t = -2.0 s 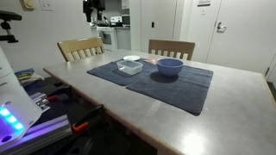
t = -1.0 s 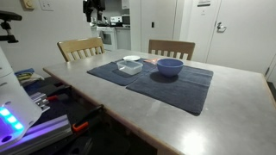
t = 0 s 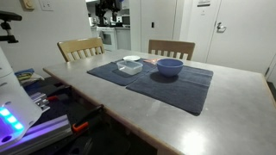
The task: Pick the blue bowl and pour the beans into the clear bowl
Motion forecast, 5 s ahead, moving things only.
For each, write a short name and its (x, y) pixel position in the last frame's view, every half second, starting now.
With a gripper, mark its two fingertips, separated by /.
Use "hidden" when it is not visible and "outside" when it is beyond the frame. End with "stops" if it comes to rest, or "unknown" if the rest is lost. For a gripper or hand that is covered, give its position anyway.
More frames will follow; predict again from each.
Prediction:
gripper: (115, 21)/(103, 24) (128, 23)/(114, 26) (146, 27)/(130, 29) (164, 28)/(146, 30) (164, 26)/(146, 29) (176, 23)/(156, 28) (193, 29)/(170, 32) (200, 41)/(179, 40) (196, 49)/(177, 47) (191, 58)/(174, 54) (187, 64)/(172, 60)

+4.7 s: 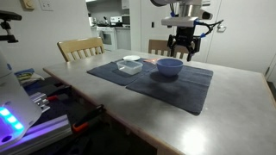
blue bowl: (169, 67) (169, 67) (169, 67) (169, 67) (169, 67) (169, 67) (169, 68) (168, 67) (168, 65) (167, 63) (166, 61)
gripper: (189, 61)/(173, 57) (186, 68)/(171, 63) (184, 73)/(171, 67) (185, 75)/(171, 69) (183, 74)/(173, 70) (180, 72)/(177, 71) (179, 71)/(178, 71) (179, 71)/(178, 71) (179, 70)/(178, 70) (179, 66)/(178, 66) (178, 63)/(177, 63)

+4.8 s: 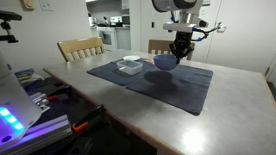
blue bowl: (166, 62) (166, 61) (166, 61) (164, 59) (163, 59) (162, 58) (160, 56) (159, 52) (155, 44) (151, 41) (146, 41)
gripper: (178, 64)/(177, 64) (178, 63)/(177, 63) (179, 62)/(178, 62) (175, 58)/(174, 58) (175, 55)/(175, 55) (174, 55)/(173, 55) (169, 53)/(168, 53) (169, 48)/(168, 48) (166, 38)/(165, 38) (161, 35)/(160, 35) (156, 35)/(156, 36)

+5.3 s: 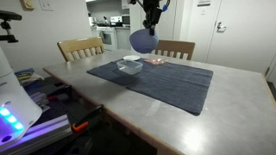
blue bowl: (144, 41) (136, 42) (129, 43) (126, 45) (124, 50) (124, 50) (123, 47) (122, 47) (122, 47) (123, 45) (124, 43)
gripper: (152, 35)/(152, 36) (144, 37)/(144, 38) (137, 37)/(136, 37) (134, 39)/(133, 40) (131, 46)/(131, 46) (131, 46)/(131, 46) (130, 41)/(129, 42) (129, 43)/(129, 43) (131, 44)/(130, 45) (133, 41)/(132, 42) (133, 41)/(132, 42)

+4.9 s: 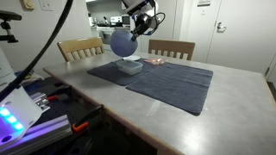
blue bowl: (124, 43) (123, 43) (122, 42) (123, 42) (126, 42) (126, 41) (126, 41) (127, 43) (129, 45) (130, 46) (131, 46)
gripper: (133, 41)/(132, 41) (133, 43)/(132, 43) (132, 43)/(131, 43) (134, 41)/(133, 41) (138, 40)/(137, 41) (139, 40)/(138, 40) (137, 38)/(136, 39) (136, 38)/(135, 39) (140, 38)/(140, 39) stops

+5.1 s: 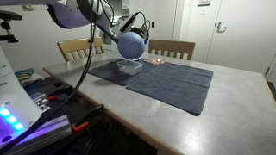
blue bowl: (131, 46) (133, 43) (134, 41) (134, 39) (135, 36) (136, 35) (136, 33) (135, 33) (134, 33) (133, 32) (132, 32)
gripper: (141, 37)/(140, 37) (142, 33)/(142, 33) (142, 30)/(142, 31) (142, 27)/(141, 28) (143, 25)/(142, 25) (143, 23)/(143, 24) (143, 22)/(143, 23) (143, 22)/(143, 22) (142, 22)/(142, 22) (141, 21)/(140, 22) (140, 21)/(139, 22)

